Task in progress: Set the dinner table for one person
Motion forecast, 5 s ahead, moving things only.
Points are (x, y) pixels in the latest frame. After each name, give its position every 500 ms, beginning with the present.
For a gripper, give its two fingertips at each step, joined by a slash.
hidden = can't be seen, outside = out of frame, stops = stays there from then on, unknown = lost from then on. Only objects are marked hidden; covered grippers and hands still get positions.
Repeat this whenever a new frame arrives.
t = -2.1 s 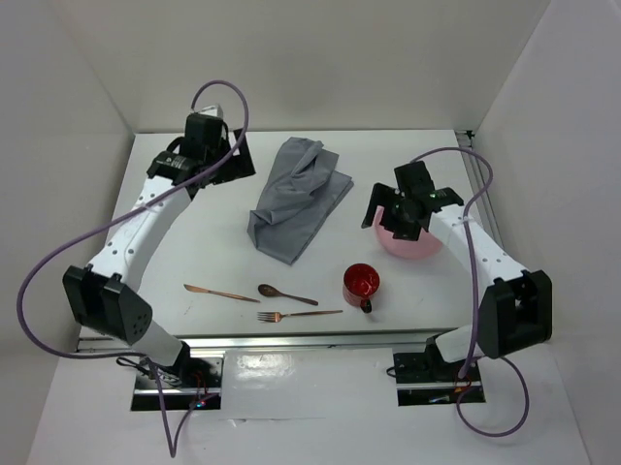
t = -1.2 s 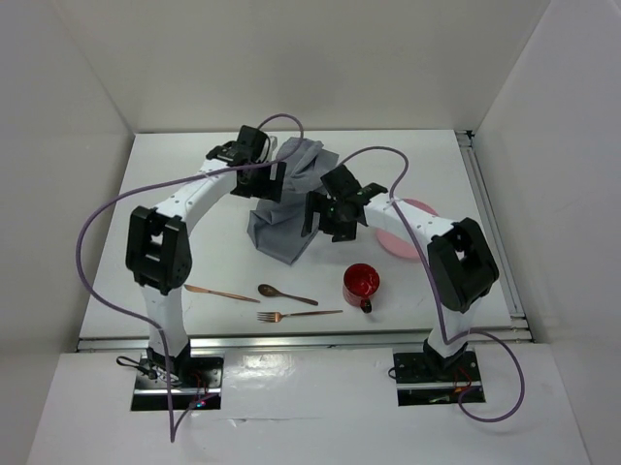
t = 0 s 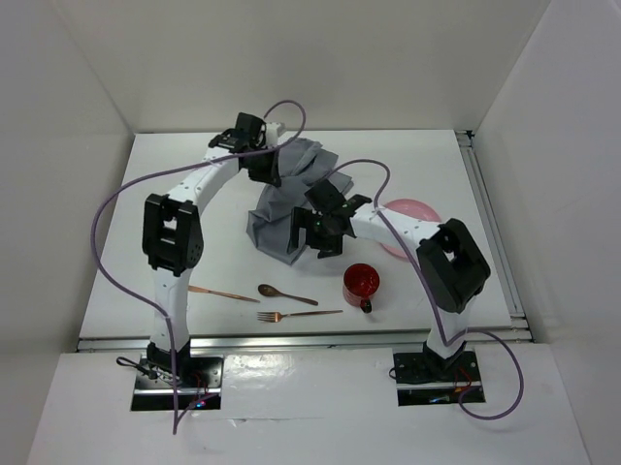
gray cloth placemat: (296, 199) (287, 193) (287, 196) (281, 189) (272, 184) (283, 181) (294, 165) (288, 186) (288, 197) (287, 206) (287, 206)
robot's left gripper: (278, 184)/(278, 184) (252, 153)/(252, 153) (245, 164)/(245, 164) (232, 158)/(232, 158) (210, 181)/(210, 181) (210, 103)/(210, 103) (211, 121)/(211, 121) (210, 216)/(215, 209) (222, 193)/(222, 193) (229, 165)/(239, 162) (224, 180)/(244, 172)
robot's right gripper: (289, 252)/(318, 256) (277, 252)/(296, 260) (277, 255)/(292, 265) (300, 244)/(300, 244) (343, 188)/(343, 188) (365, 124)/(365, 124) (374, 131)/(374, 131) (348, 221)/(369, 229) (343, 201)/(343, 201) (333, 217)/(340, 219) (330, 212)/(356, 219)

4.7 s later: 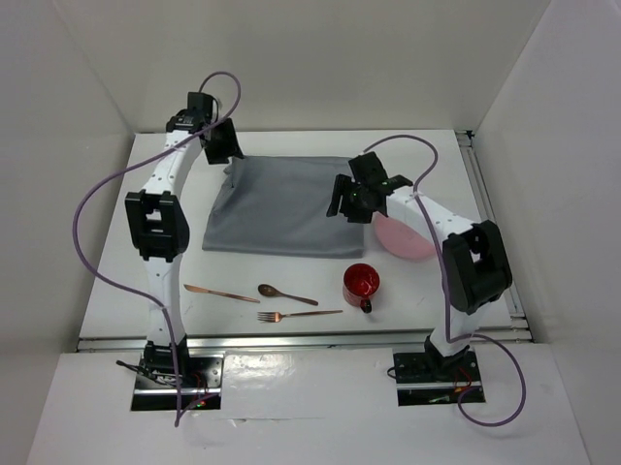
gray cloth placemat: (287, 206) (287, 206) (287, 205) (285, 203) (283, 201) (283, 201) (288, 208) (294, 218) stops
robot's left gripper: (227, 162)/(242, 157) (224, 175)/(240, 167) (237, 170)/(238, 169) (228, 150)/(253, 145) (223, 153)/(223, 153) (227, 214)/(227, 214) (231, 230)/(231, 230) (236, 245)/(236, 245) (222, 228)/(240, 222) (213, 211)/(246, 208) (216, 232)/(249, 229)
robot's right gripper: (328, 214)/(348, 220) (331, 211)/(358, 218) (331, 212)/(358, 219) (331, 215)/(358, 222) (333, 217)/(356, 224) (335, 221)/(336, 222) (345, 233)/(346, 233) (355, 245)/(355, 245) (354, 227)/(367, 232) (422, 240)/(441, 259) (417, 247)/(431, 263)

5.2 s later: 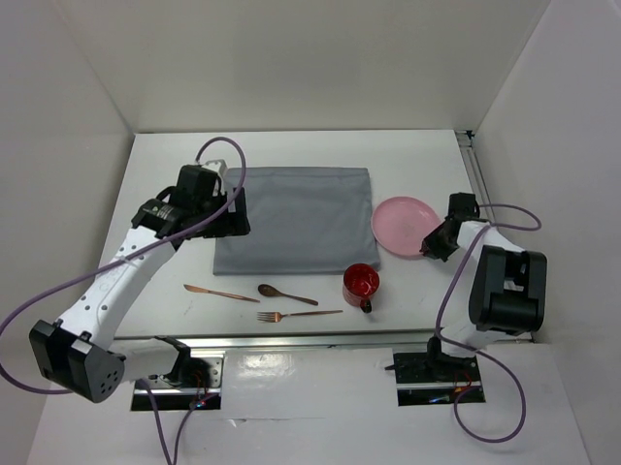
pink plate: (407, 227) (369, 213) (295, 205) (296, 215) stops
red mug: (361, 285) (361, 285) (361, 285) (361, 285) (361, 285) (361, 285) (360, 281) (363, 213) (352, 189) (350, 181) (349, 179)
robot's left gripper: (216, 230)/(249, 227) (216, 234)/(248, 230) (205, 226)/(238, 219) (205, 231)/(238, 224) (206, 231)/(239, 225) (206, 228)/(239, 222) (208, 228)/(240, 222) (209, 228)/(241, 223) (200, 265)/(232, 255) (204, 291)/(234, 276) (206, 303)/(234, 285)
robot's right gripper: (424, 252)/(424, 253) (420, 193)/(420, 193) (328, 213)/(328, 213) (321, 222)/(332, 227) (348, 199)/(375, 212) (370, 276)/(394, 288) (375, 285)/(377, 286) (380, 216)/(382, 217) (366, 191)/(368, 192) (365, 184)/(367, 185) (349, 169)/(375, 180)

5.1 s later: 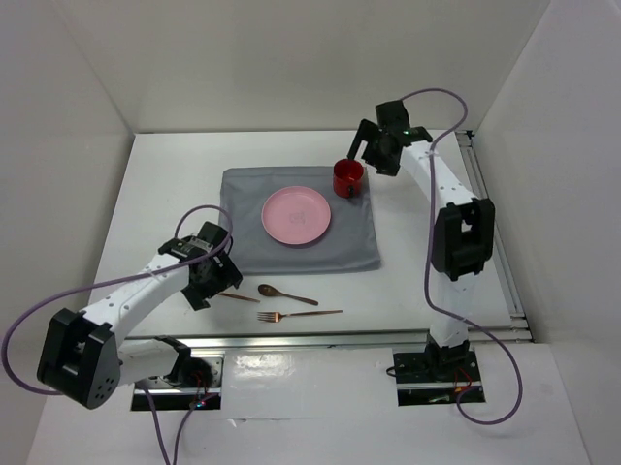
copper knife: (221, 294) (222, 293) (216, 286) (237, 263) (318, 239) (350, 239) stops
robot's left gripper: (208, 305)/(235, 286) (218, 305)/(238, 288) (219, 298)/(221, 296) (219, 255)/(222, 253) (326, 245)/(329, 245) (350, 247)/(353, 247) (350, 249)/(352, 249) (347, 245)/(349, 244) (347, 243)/(363, 239) (340, 242)/(361, 240) (219, 216)/(241, 206)
robot's right gripper: (350, 159)/(377, 171) (356, 149)/(385, 161) (369, 159)/(397, 171) (374, 169)/(402, 182) (402, 203)/(431, 218) (407, 212)/(436, 228) (408, 217)/(438, 233) (406, 220)/(436, 236) (407, 220)/(437, 236) (405, 227)/(434, 241) (319, 264)/(343, 256)

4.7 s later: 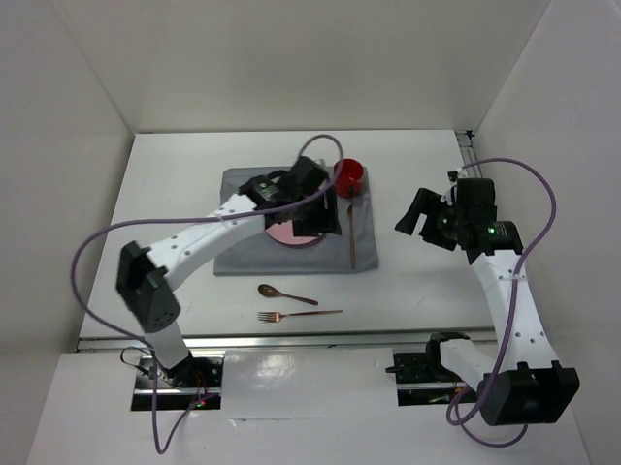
brown wooden spoon: (286, 294) (286, 294) (286, 294) (288, 288) (297, 255) (330, 238) (349, 238) stops
robot's left gripper: (317, 234)/(340, 231) (201, 217)/(223, 206) (188, 228)/(211, 217) (184, 231)/(206, 220) (178, 230)/(200, 219) stops
robot's right gripper: (397, 226)/(423, 237) (288, 291)/(310, 274) (279, 297)/(296, 278) (287, 298)/(293, 291) (276, 280)/(278, 279) (351, 226)/(353, 226) (347, 239)/(353, 240) (322, 253)/(341, 249) (300, 322)/(310, 308) (301, 320)/(308, 310) (299, 315)/(301, 313)

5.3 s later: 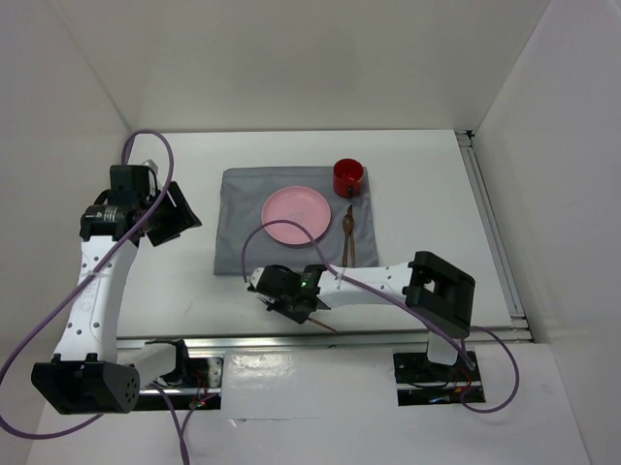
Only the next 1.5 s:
copper fork: (296, 313) (263, 226) (245, 214) (244, 221)
robot's left gripper: (178, 234)/(200, 222) (162, 202)/(183, 187) (181, 227)/(199, 213) (183, 230)/(201, 217)
robot's right gripper: (297, 314)/(298, 312) (258, 216)/(260, 215) (242, 215)/(244, 215) (235, 217)/(247, 219)

